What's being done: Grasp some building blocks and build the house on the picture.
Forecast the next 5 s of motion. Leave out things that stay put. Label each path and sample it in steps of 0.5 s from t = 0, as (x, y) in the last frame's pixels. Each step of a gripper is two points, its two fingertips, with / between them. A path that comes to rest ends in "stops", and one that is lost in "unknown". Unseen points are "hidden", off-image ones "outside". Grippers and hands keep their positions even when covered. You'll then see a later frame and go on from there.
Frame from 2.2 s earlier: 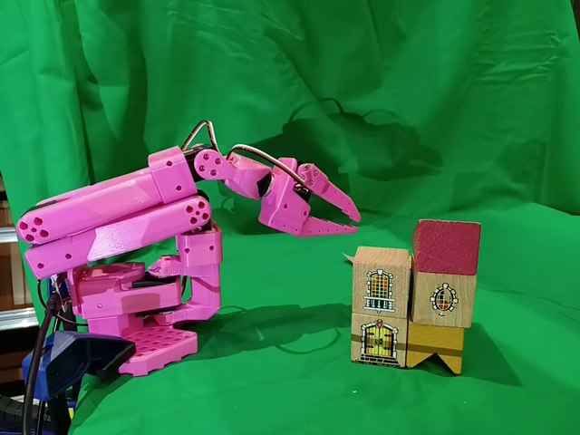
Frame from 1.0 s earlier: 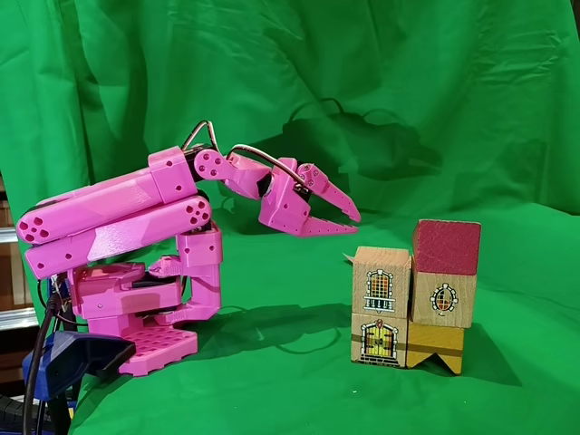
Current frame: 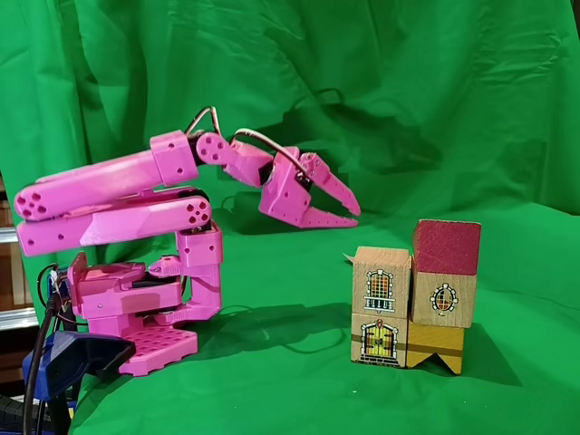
pink robot gripper: (358, 224)/(358, 214) (373, 177)/(374, 168) (395, 139)/(396, 130) (428, 128)/(429, 118) (479, 140)/(480, 130) (510, 174)/(514, 165) (518, 201)/(523, 192) (518, 206)/(524, 197) (493, 233)/(501, 224) (487, 235)/(495, 228) (488, 230)/(496, 224)

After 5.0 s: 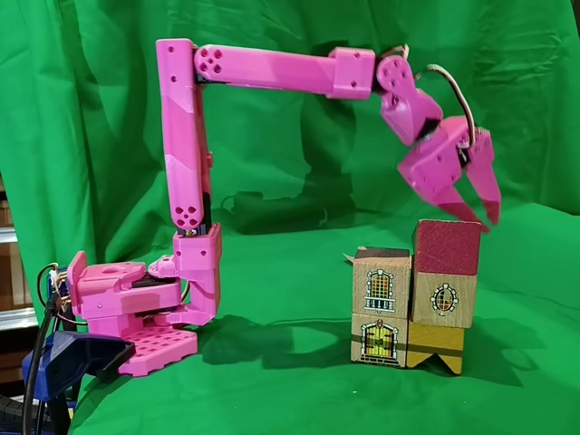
pink robot gripper: (488, 230)/(496, 224) (462, 203)/(470, 195) (434, 203)/(443, 196) (419, 210)/(445, 199) (407, 216)/(453, 200) (394, 223)/(462, 202) (403, 239)/(477, 225) (404, 255)/(482, 248) (405, 255)/(483, 249) (406, 254)/(483, 248) (411, 251)/(483, 244)

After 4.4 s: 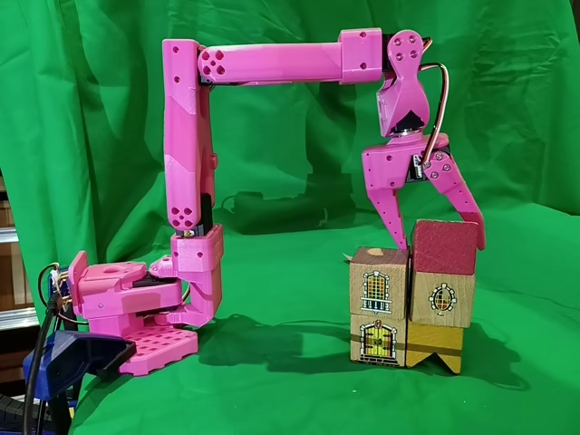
red wedge roof block: (445, 247) (445, 245) (444, 243) (444, 243) (446, 240) (448, 237) (449, 236) (454, 221) (455, 196) (428, 193) (424, 191)
pink robot gripper: (405, 255)/(483, 249) (410, 252)/(483, 245) (414, 249)/(484, 241) (416, 247)/(484, 239) (418, 245)/(481, 235) (418, 241)/(480, 230) (418, 237)/(480, 226) (419, 226)/(479, 207) (415, 212)/(468, 184) (387, 210)/(429, 189) (392, 210)/(414, 192)

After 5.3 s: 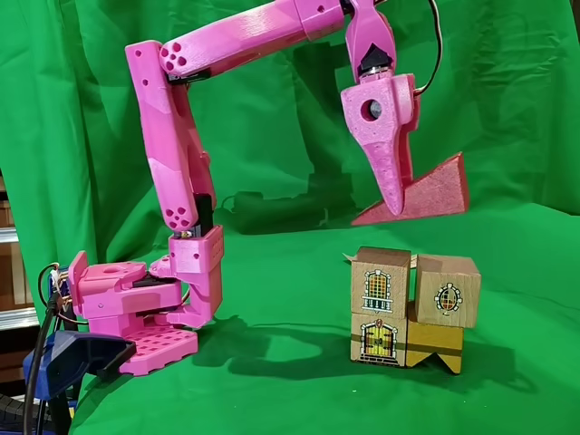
red wedge roof block: (422, 194) (419, 223) (442, 218) (438, 224) (434, 230) (436, 237) (438, 244) stops
pink robot gripper: (398, 215)/(409, 195) (398, 242)/(402, 223) (421, 239)/(425, 219) (417, 245)/(421, 224) (412, 251)/(418, 229) (414, 237)/(421, 214) (416, 224)/(424, 200) (387, 210)/(396, 187) (361, 194)/(377, 169) (351, 178)/(380, 146) (354, 170)/(392, 132)

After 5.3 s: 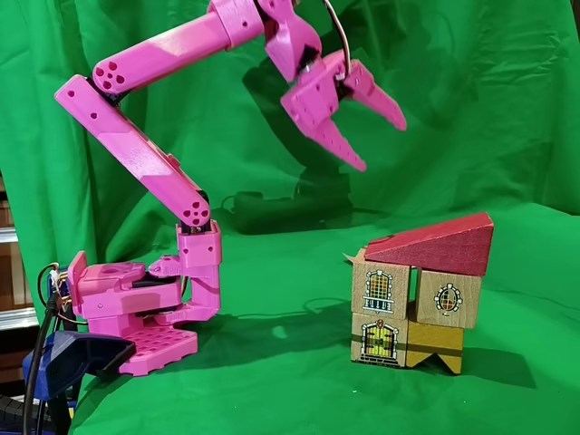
pink robot gripper: (364, 170)/(404, 129) (343, 190)/(363, 168) (333, 208)/(345, 194) (332, 226)/(343, 210) (335, 233)/(343, 220) (339, 248)/(343, 237) stops

